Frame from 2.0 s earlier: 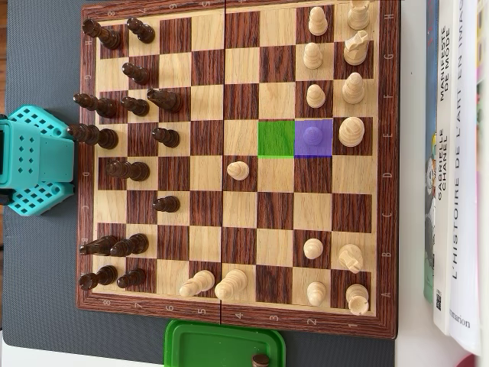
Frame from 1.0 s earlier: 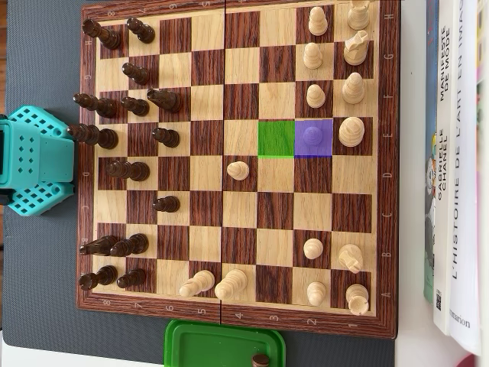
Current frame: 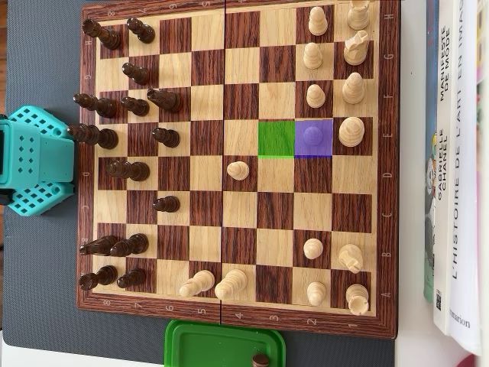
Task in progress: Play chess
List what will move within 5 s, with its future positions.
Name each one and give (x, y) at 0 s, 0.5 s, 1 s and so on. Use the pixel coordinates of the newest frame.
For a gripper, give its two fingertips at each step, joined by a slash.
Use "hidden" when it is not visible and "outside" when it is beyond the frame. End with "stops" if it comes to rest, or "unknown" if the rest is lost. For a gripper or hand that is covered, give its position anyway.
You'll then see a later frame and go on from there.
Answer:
gripper: outside outside outside outside (134, 63)/(134, 96) (208, 90)/(210, 113) (219, 99)/(221, 121) (267, 104)/(268, 124) (297, 118)/(297, 138) (318, 120)/(318, 139) (322, 122)/(322, 140)

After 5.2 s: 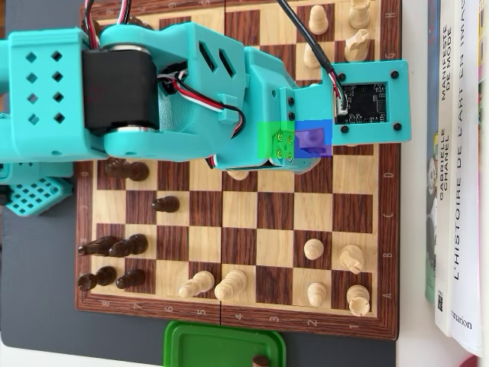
white chess pawn: (313, 136) (313, 136) (313, 136) (314, 134) (311, 132) (285, 135) (272, 139) (268, 138) (269, 134) (271, 130) (272, 130)
gripper: (321, 123)/(321, 141) (319, 124)/(319, 142) (319, 124)/(319, 142) (318, 125)/(318, 130) (323, 120)/(323, 126) (292, 123)/(292, 129) (273, 126)/(273, 132) (272, 127)/(272, 132) (271, 128)/(271, 133) (271, 118)/(271, 124) (272, 120)/(272, 125)

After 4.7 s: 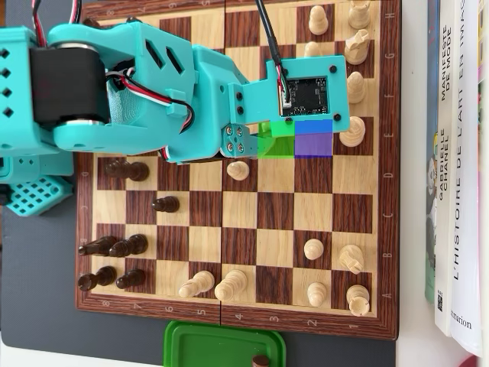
gripper: (272, 120)/(272, 125) (272, 120)/(272, 125) (273, 121)/(273, 135) (274, 118)/(274, 139) (277, 106)/(278, 129) (251, 95)/(253, 122) (232, 105)/(232, 142) (39, 68)/(33, 128) outside outside outside

